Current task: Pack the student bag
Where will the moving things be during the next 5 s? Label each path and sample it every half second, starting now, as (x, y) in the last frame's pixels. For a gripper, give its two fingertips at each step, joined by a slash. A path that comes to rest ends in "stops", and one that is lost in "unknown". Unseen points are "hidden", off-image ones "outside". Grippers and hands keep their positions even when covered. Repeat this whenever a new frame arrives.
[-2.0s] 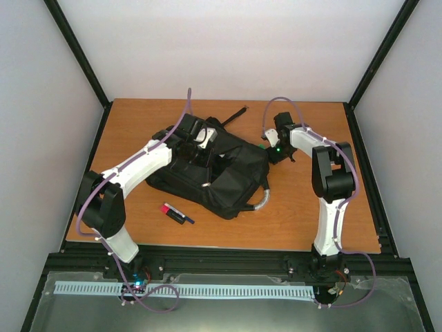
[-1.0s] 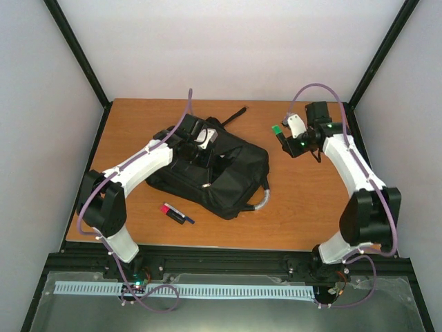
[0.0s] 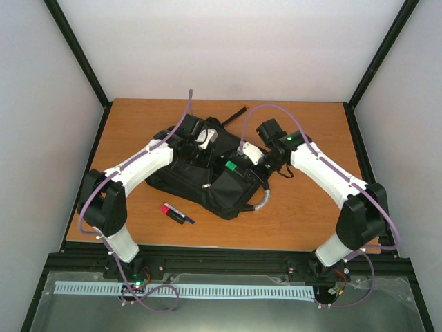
black backpack: (211, 169) (211, 169) (211, 169) (211, 169) (211, 169) (211, 169) (211, 169) (211, 169) (213, 170) (231, 171) (246, 166)
robot's left gripper: (213, 163)/(215, 164) (213, 163)/(215, 164) (213, 163)/(215, 164) (213, 163)/(215, 163) (213, 162)/(215, 163) (213, 162)/(215, 162) (210, 161)/(222, 163) (175, 159)/(200, 156) (165, 175)/(188, 164) (194, 164)/(214, 156) (225, 144)/(244, 139)
robot's right gripper: (246, 181)/(249, 177) (237, 180)/(240, 177) (227, 170)/(231, 167) (236, 179)/(241, 173) (234, 176)/(234, 176) (223, 163)/(223, 163) (226, 167)/(229, 164) (256, 158)/(268, 150) (255, 169)/(261, 165) (267, 199)/(275, 191) (272, 210)/(285, 194)

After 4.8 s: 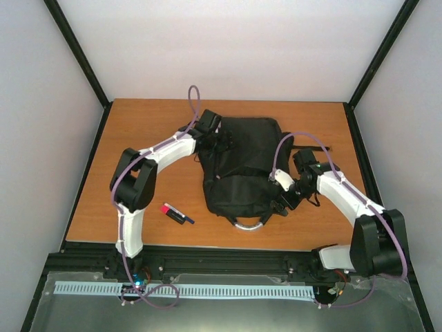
pink-capped highlighter: (173, 214) (173, 214) (173, 214) (173, 214) (173, 215) (173, 215) (171, 215) hidden hidden (195, 183) (212, 181)
robot's left gripper: (217, 151)/(236, 145) (217, 135)/(238, 133) (173, 190)/(193, 186) (167, 208)/(181, 202) (168, 217)/(178, 212) (171, 219)/(180, 215) (165, 225)/(176, 222) (166, 227)/(175, 225) (168, 227)/(174, 226) (188, 204)/(193, 202) (220, 192)/(224, 192)
robot's right gripper: (270, 211)/(283, 196) (278, 192)/(295, 173) (268, 169)/(279, 157) (267, 174)/(277, 162) (267, 174)/(277, 162) (267, 175)/(276, 162) (266, 176)/(276, 163) (266, 176)/(276, 164) (266, 177)/(275, 164) (262, 176)/(271, 164) (257, 168)/(264, 158)

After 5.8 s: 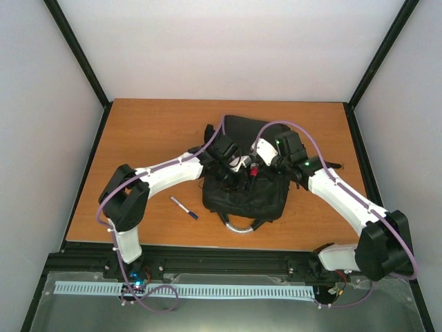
robot's left gripper: (246, 193)/(251, 193) (243, 190)/(248, 189) (255, 181)/(260, 181) (244, 180)/(255, 178) (244, 191)/(244, 191) (254, 180)/(254, 180) (253, 174)/(253, 174) (258, 181)/(258, 181) (254, 186)/(254, 186) (247, 172)/(247, 172) (245, 173)/(246, 173)

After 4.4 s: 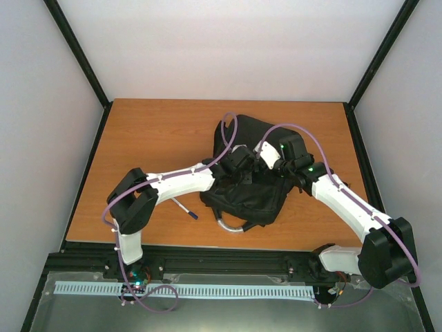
robot's left gripper: (246, 173)/(246, 173) (247, 172)/(247, 172) (196, 191)/(221, 191) (168, 199)/(195, 199) (157, 199)/(184, 195) (170, 201)/(188, 196) (175, 205)/(188, 200) (181, 196)/(188, 194) (181, 191)/(195, 189) (185, 204)/(195, 203) (190, 212)/(196, 212)

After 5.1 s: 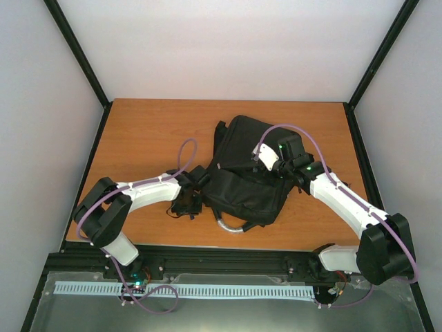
white marker with blue cap: (189, 203) (187, 203) (186, 202) (196, 198) (224, 190) (250, 187) (256, 180) (254, 179) (252, 179) (252, 179) (252, 173)
robot's left gripper: (187, 213)/(193, 212) (181, 211)/(189, 210) (187, 207)/(189, 207) (183, 202)/(184, 202) (226, 197)/(227, 198) (250, 191)/(251, 191) (255, 183)/(256, 183) (256, 182)/(261, 181) (242, 191)/(244, 191) (248, 200)/(248, 200) (253, 184)/(253, 184)

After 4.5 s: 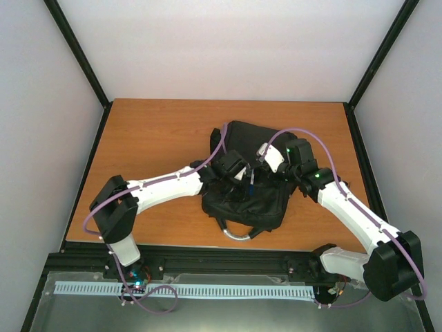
black backpack: (250, 177) (250, 176) (251, 175) (252, 174) (255, 175) (259, 175) (262, 175) (264, 176) stops
white marker with blue cap: (252, 179) (252, 173) (252, 166) (251, 163) hidden hidden hidden hidden hidden hidden hidden
robot's left gripper: (249, 200)/(249, 200) (253, 183)/(253, 183) (255, 180)/(255, 180) (222, 182)/(236, 185) (195, 191)/(211, 189) (209, 192)/(216, 190) (225, 197)/(225, 197) (230, 204)/(234, 203) (220, 201)/(230, 199) (230, 200)/(236, 198) (235, 199)/(235, 199)
robot's right gripper: (262, 167)/(262, 166) (263, 166)/(263, 166) (263, 165)/(263, 165) (262, 168)/(262, 167) (264, 193)/(267, 184) (274, 197)/(276, 188) (282, 170)/(286, 160) (248, 182)/(252, 175) (239, 193)/(242, 188) (238, 197)/(242, 192) (239, 196)/(243, 192)

